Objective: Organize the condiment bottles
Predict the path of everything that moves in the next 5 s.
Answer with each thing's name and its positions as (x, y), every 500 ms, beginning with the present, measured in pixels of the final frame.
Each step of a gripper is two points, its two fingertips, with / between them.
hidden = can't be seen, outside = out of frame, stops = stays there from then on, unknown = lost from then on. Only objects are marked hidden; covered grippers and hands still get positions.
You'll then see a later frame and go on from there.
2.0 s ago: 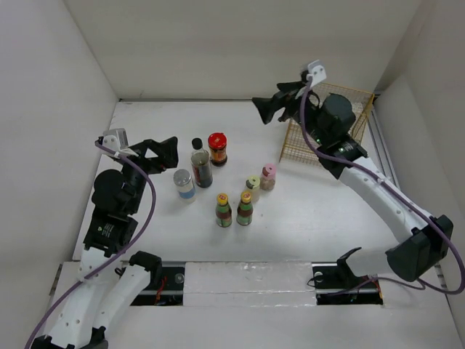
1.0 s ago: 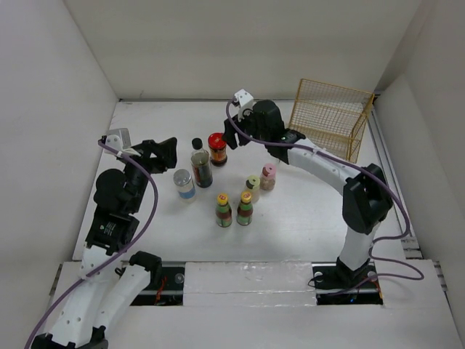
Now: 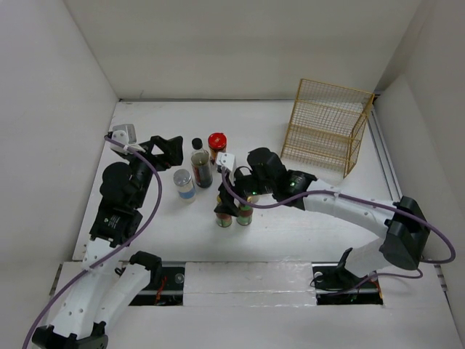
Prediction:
green sauce bottle with yellow cap: (223, 211) (223, 211) (222, 209) (241, 173) (289, 98) (314, 79) (316, 89) (310, 109) (307, 117) stops
left gripper: (182, 137)/(182, 162) (181, 137)/(181, 163) (179, 138)/(179, 165) (179, 138)/(178, 166) (178, 139)/(177, 166) (179, 139)/(178, 166) (179, 139)/(179, 166) (181, 139)/(180, 165) (179, 138)/(179, 164) (162, 139)/(165, 163) (156, 139)/(162, 162)
right gripper: (216, 211)/(220, 189) (216, 204)/(220, 190) (215, 201)/(220, 190) (233, 165)/(235, 152) (288, 90)/(282, 73) (315, 70)/(310, 54) (319, 77)/(316, 64) (312, 96)/(311, 84) (308, 99)/(303, 82) (250, 134)/(240, 121) (191, 190)/(198, 172)

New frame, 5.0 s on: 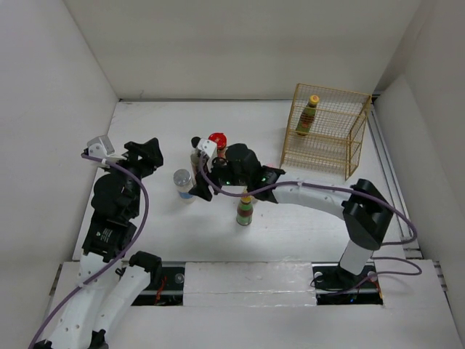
blue-label jar with silver lid: (185, 185) (185, 185) (182, 185) (184, 180) (221, 153) (338, 88) (341, 94) (331, 111) (325, 119) stops
right gripper: (190, 192)/(198, 173) (184, 190)/(189, 173) (174, 192)/(181, 173) (174, 183)/(184, 167) (214, 156)/(229, 134) (332, 91)/(336, 74) (337, 93)/(340, 76) (327, 107)/(331, 93) (321, 112)/(326, 97) (324, 109)/(329, 92) (259, 158)/(272, 138)

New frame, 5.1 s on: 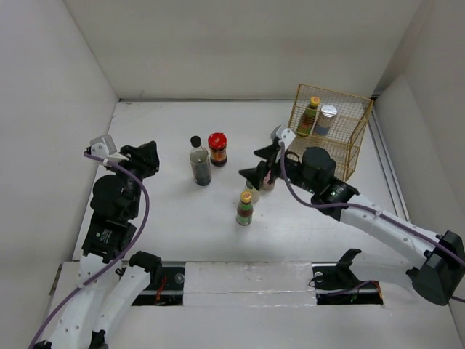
green sauce bottle with yellow cap: (245, 209) (244, 208) (243, 207) (292, 113) (353, 100) (359, 93) (349, 109) (341, 125) stops
left gripper: (155, 142)/(158, 169) (161, 139)/(165, 164) (163, 139)/(166, 164) stops
right gripper: (240, 172)/(255, 152) (240, 202)/(251, 183) (238, 198)/(248, 185) (293, 102)/(305, 92) (352, 85)/(355, 70) (363, 80)/(366, 65) (353, 97)/(357, 83) (347, 113)/(350, 99) (349, 103)/(350, 86) (235, 137)/(244, 123) (216, 151)/(222, 134)

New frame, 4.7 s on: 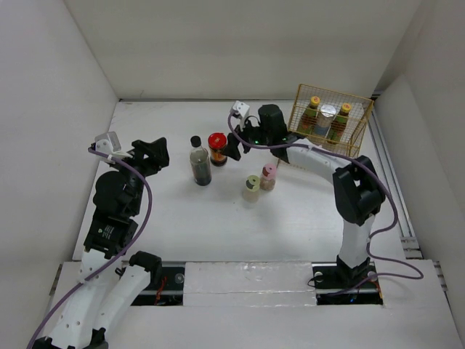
red-lidded sauce jar: (217, 149) (216, 149) (216, 148) (266, 109) (304, 107) (307, 118) (300, 129) (299, 133) stops
right gripper: (220, 152)/(229, 136) (212, 150)/(217, 133) (207, 148)/(214, 132) (256, 109)/(277, 98) (296, 105)/(313, 93) (300, 114)/(314, 101) (294, 125)/(304, 110) (295, 121)/(304, 103) (246, 123)/(258, 111) (211, 139)/(220, 124) (188, 146)/(198, 132)

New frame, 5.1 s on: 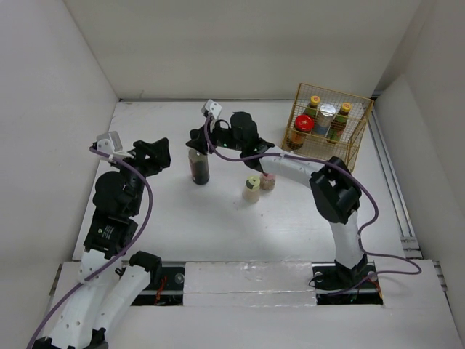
tall clear bottle with black cap: (198, 159) (217, 124) (298, 113) (308, 123) (307, 125) (304, 125) (300, 131) (298, 139) stops
right gripper: (187, 144)/(198, 132) (216, 103)/(224, 90) (292, 82)/(306, 74) (306, 96)/(318, 86) (305, 97)/(318, 89) (302, 97)/(316, 91) (298, 107)/(312, 100) (296, 116)/(311, 111) (295, 113)/(319, 109) (264, 157)/(279, 150) (248, 184)/(258, 170)

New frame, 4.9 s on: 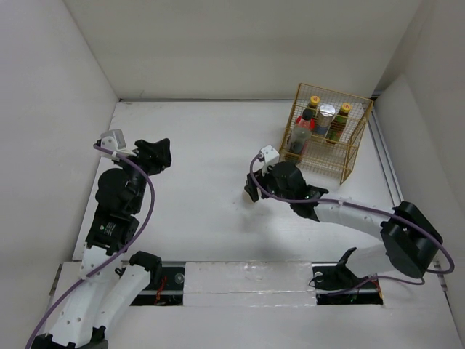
shaker with pale yellow lid: (251, 189) (262, 160) (320, 123) (341, 123) (333, 139) (330, 143) stops
shaker with pink lid: hidden (267, 177) (267, 177) (267, 177) (267, 177) (267, 177) (267, 177) (267, 177) (268, 176) (304, 150) (332, 144)
right gripper: (246, 189)/(254, 174) (261, 162)/(277, 151) (319, 125)/(342, 125) (338, 122)/(357, 114) (332, 130)/(347, 116) (329, 125)/(346, 116) (326, 117)/(347, 116) (279, 151)/(294, 143) (262, 177)/(267, 159) (302, 150)/(317, 145) (329, 148)/(347, 141)

